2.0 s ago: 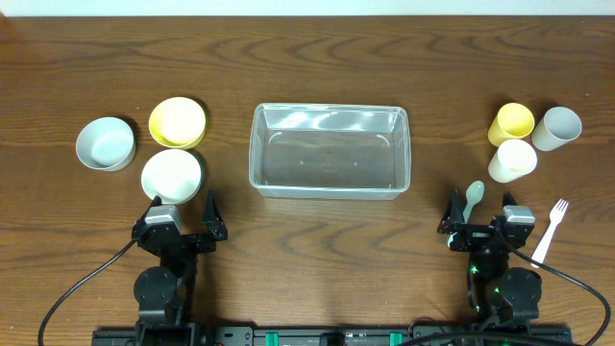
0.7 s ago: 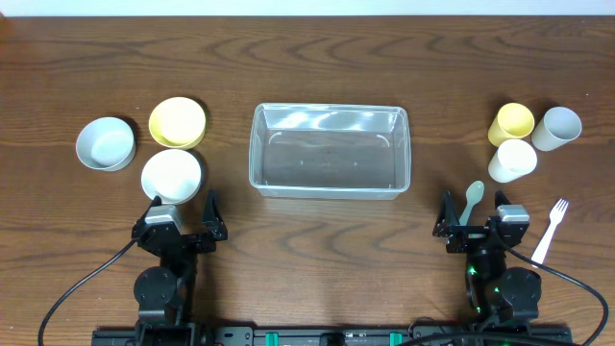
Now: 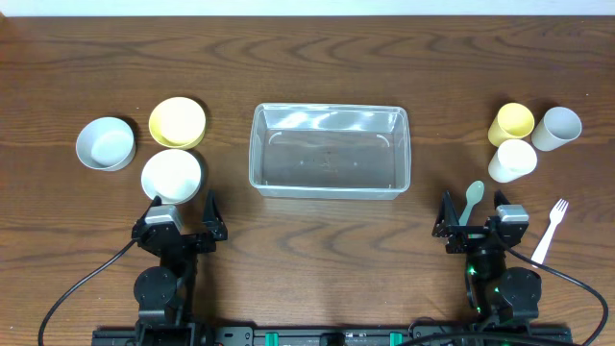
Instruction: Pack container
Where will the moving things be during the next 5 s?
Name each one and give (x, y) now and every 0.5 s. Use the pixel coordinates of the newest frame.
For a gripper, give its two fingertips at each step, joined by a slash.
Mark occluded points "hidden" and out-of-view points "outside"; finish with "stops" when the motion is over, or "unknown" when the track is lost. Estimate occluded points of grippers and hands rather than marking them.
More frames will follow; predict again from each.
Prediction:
robot's left gripper: (162, 199)/(209, 192) (162, 200)/(209, 193) (149, 208)/(199, 195) (160, 205)/(210, 191) stops
robot's right gripper: (445, 192)/(495, 193) (444, 192)/(491, 194) (451, 173)/(505, 176) (479, 139)/(535, 150) (481, 141)/(526, 151) (475, 147)/(518, 157) (480, 143)/(522, 154) (473, 154)/(513, 164) (480, 152)/(507, 160) (485, 154)/(502, 158) (489, 155)/(498, 157)

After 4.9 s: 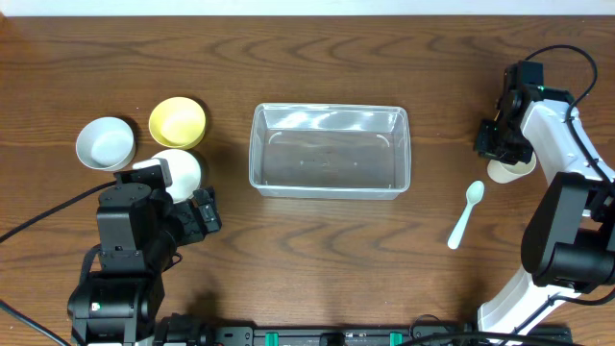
white cup: (511, 161) (511, 162) (504, 160) hidden hidden hidden (381, 141) stops
robot's right gripper: (489, 154)/(498, 157) (493, 156)/(494, 156) (483, 154)/(483, 154) (409, 106)/(409, 106) (371, 128)/(371, 128) (364, 139)/(366, 138) (365, 136)/(380, 132) (370, 103)/(398, 97) (486, 88)/(535, 97) (482, 118)/(523, 126) (478, 124)/(508, 129)

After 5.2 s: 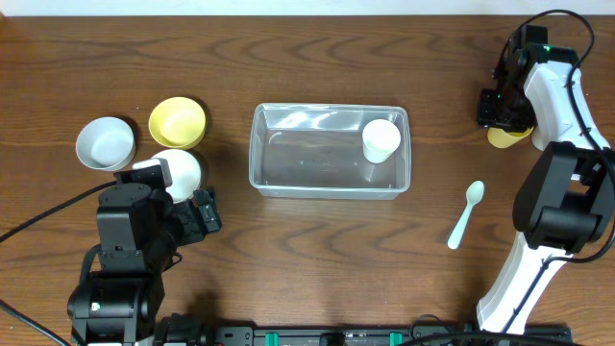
yellow cup: (510, 126) (508, 132) (502, 125) (482, 103) hidden (402, 118) (390, 132) (383, 136) stops
robot's right gripper: (483, 125)/(503, 128) (490, 126)/(496, 127) (493, 127)/(493, 127) (471, 104)/(471, 104) (395, 112)/(395, 112) (383, 121)/(383, 121) (374, 131)/(374, 131) (362, 133)/(381, 125) (376, 121)/(394, 115) (517, 74)/(561, 88) (550, 102)/(591, 117)

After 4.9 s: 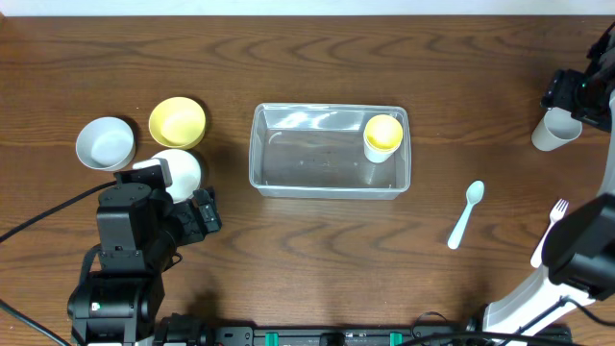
grey cup: (556, 129) (556, 129) (556, 129) (556, 131) (556, 133) (556, 135) (551, 133) hidden hidden hidden (349, 174)
robot's right gripper: (549, 102)/(591, 117) (532, 115)/(570, 127) (533, 118)/(559, 126) (539, 121)/(552, 124) (542, 122)/(548, 124) (545, 123)/(545, 123) (518, 99)/(518, 99) (420, 124)/(420, 124) (387, 160)/(387, 160) (375, 169)/(375, 169) (371, 179)/(385, 170)

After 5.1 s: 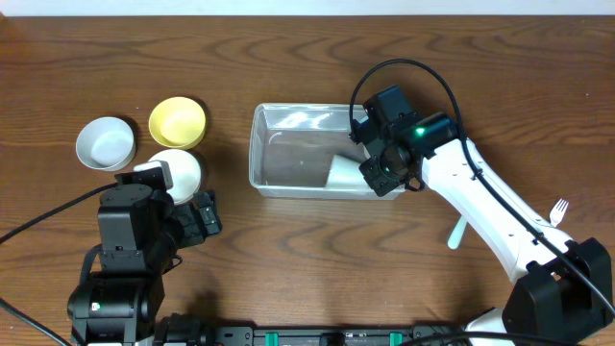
yellow cup: hidden hidden hidden (383, 136) (383, 136) (383, 136) (383, 136) (384, 135) (385, 132) (386, 129) (396, 122)
robot's right gripper: (372, 179)/(385, 170) (368, 161)/(375, 156) (324, 156)/(337, 150) (312, 167)/(331, 166) (317, 165)/(338, 164) (328, 168)/(346, 167) (333, 167)/(348, 167) (342, 168)/(355, 169) (348, 167)/(354, 167) (357, 168)/(366, 169) (375, 161)/(384, 163)

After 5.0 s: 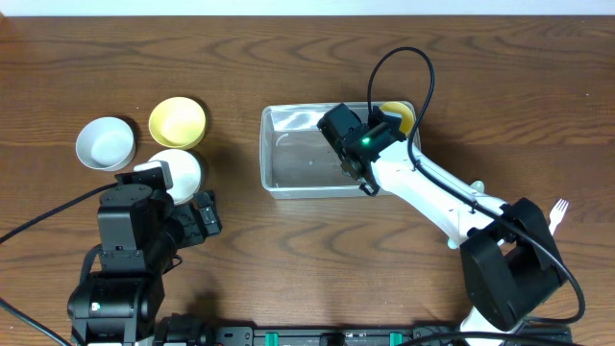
white cup: hidden hidden hidden hidden (393, 122) (394, 121) (394, 121) (394, 121) (388, 123) (381, 125) (381, 125)
yellow cup: (396, 122) (396, 122) (394, 117) (394, 117) hidden hidden (395, 114) (395, 114) (389, 116) (381, 119) (381, 119)
grey cup: hidden hidden hidden hidden (398, 151) (401, 150) (401, 150) (401, 150) (393, 152) (382, 155) (382, 155)
clear plastic container: (340, 150) (340, 150) (342, 147) (342, 147) (343, 146) (345, 146) (345, 146) (345, 146) (337, 146) (327, 145) (327, 145)
robot's left gripper: (162, 209)/(212, 195) (163, 209)/(213, 194) (163, 209)/(212, 194) (163, 209)/(213, 194) (163, 209)/(212, 194) (163, 209)/(212, 194) (163, 209)/(212, 194) (163, 209)/(212, 194) (163, 209)/(213, 194) (163, 209)/(213, 194) (152, 171)/(204, 154)
robot's right gripper: (375, 161)/(384, 163) (382, 158)/(386, 159) (398, 160)/(398, 160) (397, 162)/(397, 162) (413, 157)/(414, 157) (407, 149)/(417, 153) (435, 115)/(451, 121) (446, 139)/(460, 144) (415, 155)/(429, 158) (412, 157)/(432, 161) (459, 137)/(492, 145)

